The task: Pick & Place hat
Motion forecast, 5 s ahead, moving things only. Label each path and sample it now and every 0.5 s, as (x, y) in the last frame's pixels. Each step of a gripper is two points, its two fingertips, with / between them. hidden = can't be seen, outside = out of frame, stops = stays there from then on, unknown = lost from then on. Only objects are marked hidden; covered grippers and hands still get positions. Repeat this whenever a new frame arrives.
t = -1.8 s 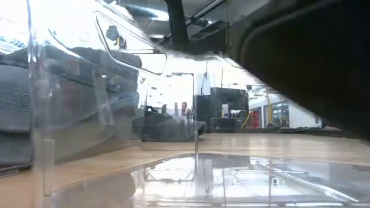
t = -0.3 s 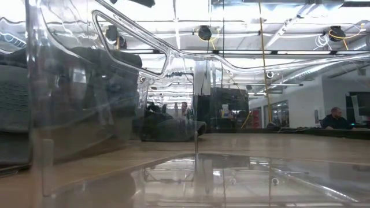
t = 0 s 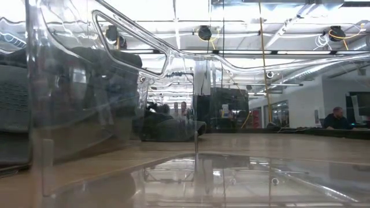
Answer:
clear plastic bin: (202, 122) (202, 122) (202, 122) (202, 122) (202, 122) (202, 122) (202, 122) (202, 122) (202, 122) (220, 116) (262, 105)
robot's left gripper: outside (211, 21)/(212, 16) (218, 18)/(219, 7) outside outside outside outside outside outside outside outside
robot's right gripper: outside outside outside outside outside outside outside outside outside (202, 52)/(202, 52) (216, 95)/(216, 95)

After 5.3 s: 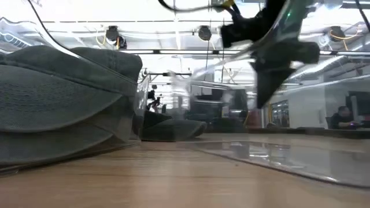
clear plastic bin: (286, 104) (302, 97) (307, 100) (311, 102) stops
robot's right gripper: (263, 100)/(263, 100) (344, 97)/(344, 97) outside outside outside (277, 16)/(275, 21) outside outside outside outside outside

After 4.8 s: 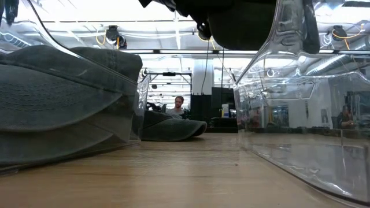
dark gray baseball cap: (256, 22) (257, 31) (254, 35) (279, 36) (304, 38) (309, 65) (306, 81) (305, 78) (306, 72) (316, 80) (321, 75)
robot's left gripper: outside (231, 19)/(228, 1) outside outside outside outside outside stops
robot's right gripper: outside outside outside outside outside outside outside outside outside outside outside/(331, 30)

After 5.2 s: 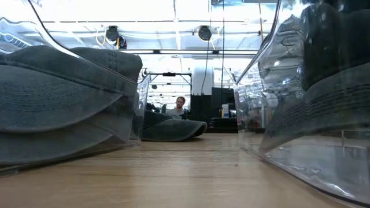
clear plastic bin: (312, 102) (312, 102) (313, 102) (314, 102) (314, 102) (314, 102) (314, 102) (313, 100) (310, 96) (308, 94) (308, 94)
dark gray baseball cap: (321, 75) (306, 16) (311, 50) (315, 84) (312, 84) (312, 84) (312, 81) (310, 80) (309, 82) stops
robot's right gripper: (335, 6)/(323, 24) outside outside outside outside outside outside/(326, 7) outside/(321, 30) outside/(298, 47) (295, 24)/(292, 63) (290, 42)/(291, 67)

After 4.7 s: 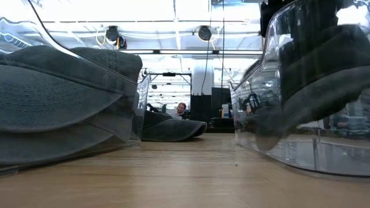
dark gray baseball cap: (311, 83) (311, 84) (311, 86) (311, 86) (311, 86) (311, 86) (308, 88) (307, 93) (309, 100) (310, 106) (311, 112)
robot's right gripper: (292, 33)/(292, 65) (286, 31)/(287, 57) (282, 8)/(280, 35) outside outside outside (363, 60)/(363, 60) (346, 97)/(346, 97) (345, 72)/(345, 72) (346, 54)/(346, 54) (332, 71)/(332, 71)

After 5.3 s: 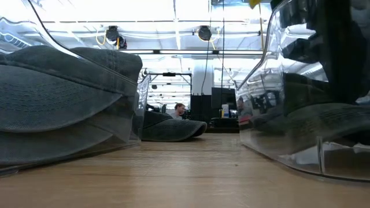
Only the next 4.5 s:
dark gray baseball cap: (163, 123) (163, 123) (163, 123) (163, 123) (163, 123) (163, 123) (163, 123) (163, 123) (163, 123) (164, 100)
robot's left gripper: outside outside outside outside outside (155, 58)/(165, 54) (151, 103)/(154, 104) (157, 115)/(157, 117) (157, 117)/(157, 117) (161, 92)/(161, 92)
robot's right gripper: (351, 97)/(351, 97) (282, 15)/(282, 15) (271, 14)/(271, 14) (269, 23)/(269, 23) (263, 28)/(263, 28) (262, 29)/(262, 29) (259, 36)/(259, 36) stops

